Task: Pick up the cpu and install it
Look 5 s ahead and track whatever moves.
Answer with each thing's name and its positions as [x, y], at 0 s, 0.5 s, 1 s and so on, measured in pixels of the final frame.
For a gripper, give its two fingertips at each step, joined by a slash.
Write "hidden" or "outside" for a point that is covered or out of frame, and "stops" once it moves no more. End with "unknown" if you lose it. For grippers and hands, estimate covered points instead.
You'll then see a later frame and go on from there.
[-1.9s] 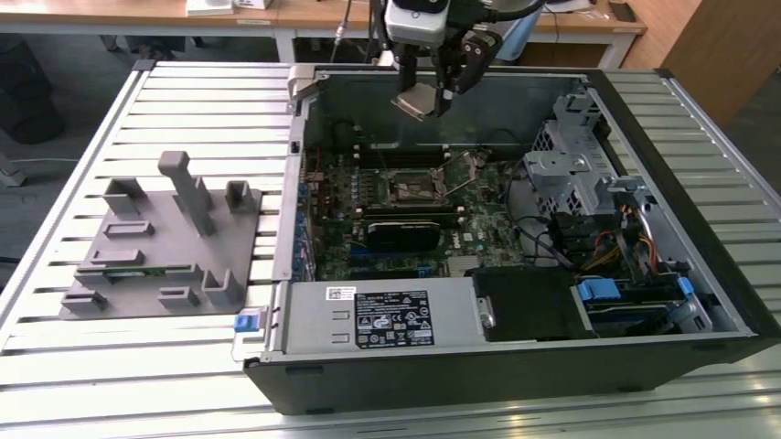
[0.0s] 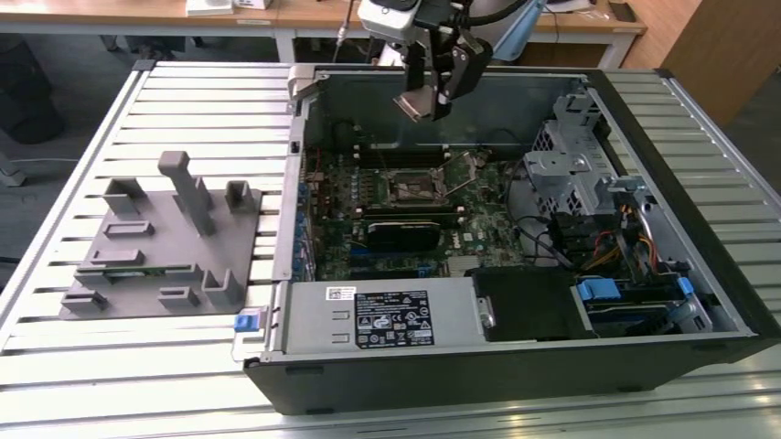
gripper: [438, 121]/[415, 99] [437, 123]/[417, 99] [436, 124]/[419, 100] [436, 125]/[420, 101] [435, 127]/[422, 102] [434, 128]/[424, 103] stops

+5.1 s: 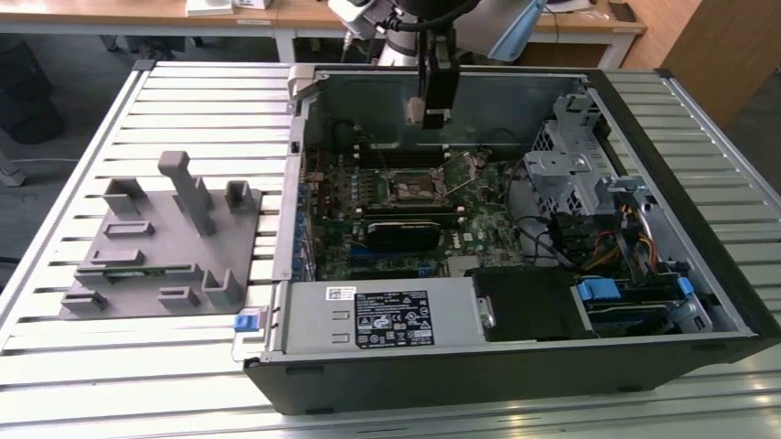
square silver CPU chip: [425, 111] [424, 115] [423, 119] [422, 122] [422, 124] [421, 127] [420, 129] [420, 131] [420, 134] stops
gripper: [431, 132]/[427, 107] [430, 136]/[426, 111] [429, 139]/[424, 115] [427, 141]/[422, 117] [426, 143]/[422, 119] [425, 145]/[421, 122] [424, 148]/[420, 124] [424, 149]/[420, 126] [424, 151]/[420, 129] stops

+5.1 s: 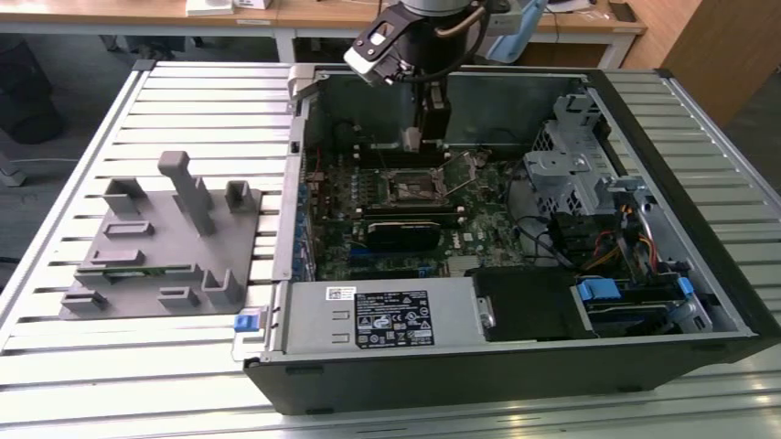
square silver CPU chip: [422, 139] [421, 142] [421, 145] [420, 148] [419, 150] [418, 152] [418, 154] [417, 156] [417, 159] stops
gripper: [426, 156]/[422, 134] [425, 160]/[421, 138] [424, 162]/[420, 140] [424, 163]/[420, 141] [423, 166]/[419, 144] [422, 168]/[418, 147] [421, 171]/[418, 149] [421, 172]/[417, 151] [420, 175]/[416, 154] [419, 178]/[415, 157] [418, 181]/[415, 161]

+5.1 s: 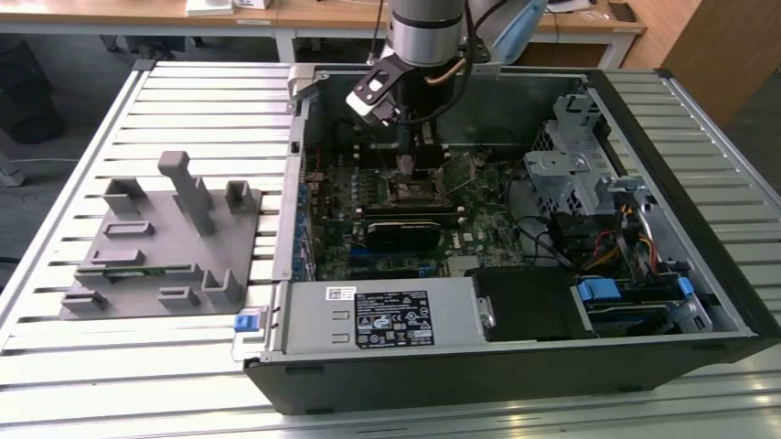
square silver CPU chip: [416, 165] [416, 168] [416, 172] [416, 174] [415, 177] [415, 179] stops
gripper: [418, 182]/[414, 161] [418, 185]/[414, 165] [418, 188]/[414, 168] [417, 190]/[414, 170] [417, 192]/[414, 172] [416, 194]/[413, 174] stops

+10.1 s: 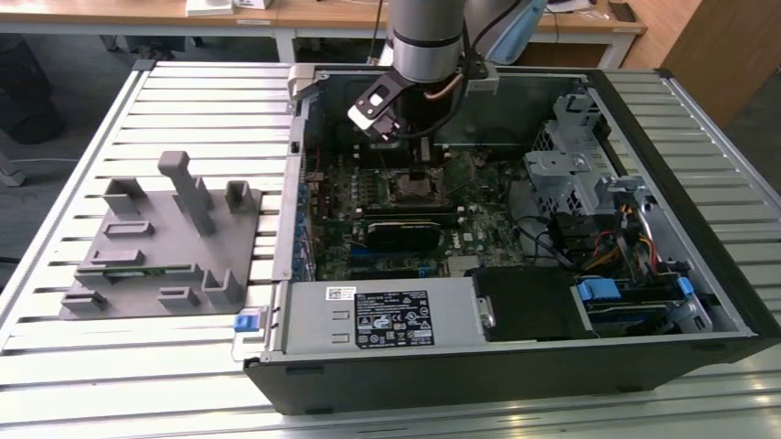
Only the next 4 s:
gripper: [416, 182]/[416, 181] [416, 181]/[416, 180] [416, 179]/[416, 178] [417, 175]/[417, 174] [418, 166]/[418, 165] [420, 154]/[420, 153] [421, 152]/[421, 151] [423, 154]/[423, 153] [430, 154]/[429, 153]

